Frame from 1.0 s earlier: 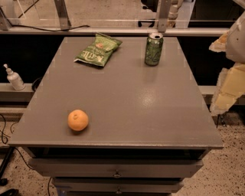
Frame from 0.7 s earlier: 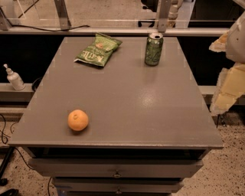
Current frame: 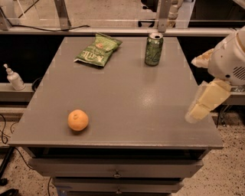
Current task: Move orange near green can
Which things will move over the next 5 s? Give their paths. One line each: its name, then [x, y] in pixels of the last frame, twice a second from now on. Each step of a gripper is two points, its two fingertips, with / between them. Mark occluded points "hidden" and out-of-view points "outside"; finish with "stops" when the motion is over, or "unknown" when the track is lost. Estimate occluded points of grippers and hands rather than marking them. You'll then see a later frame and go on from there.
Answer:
orange: [78, 120] [78, 120] [78, 120] [78, 120] [78, 120] [78, 120] [78, 120] [78, 120] [78, 120] [80, 116] [90, 106]
robot gripper: [192, 62]/[188, 119] [163, 66]/[152, 121] [151, 66]/[137, 120] [145, 68]/[129, 122] [135, 78]/[118, 131] [126, 89]/[106, 141] [114, 95]/[94, 144] [101, 98]/[80, 143] [88, 101]/[67, 143] [82, 104]/[71, 126] [91, 96]/[81, 115]

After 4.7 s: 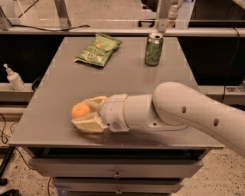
orange: [82, 113] [95, 103] [106, 94] [115, 86] [128, 76] [141, 66] [149, 62] [153, 61] [152, 63] [154, 62] [154, 66]
robot gripper: [82, 102]/[72, 121] [95, 92]/[86, 112] [106, 84]/[97, 103] [115, 76]/[107, 94] [128, 68]/[120, 83] [142, 58]/[133, 73] [150, 54]/[141, 68] [154, 53]/[145, 67] [154, 56]/[145, 69] [156, 55]/[146, 68] [170, 47]/[142, 82]

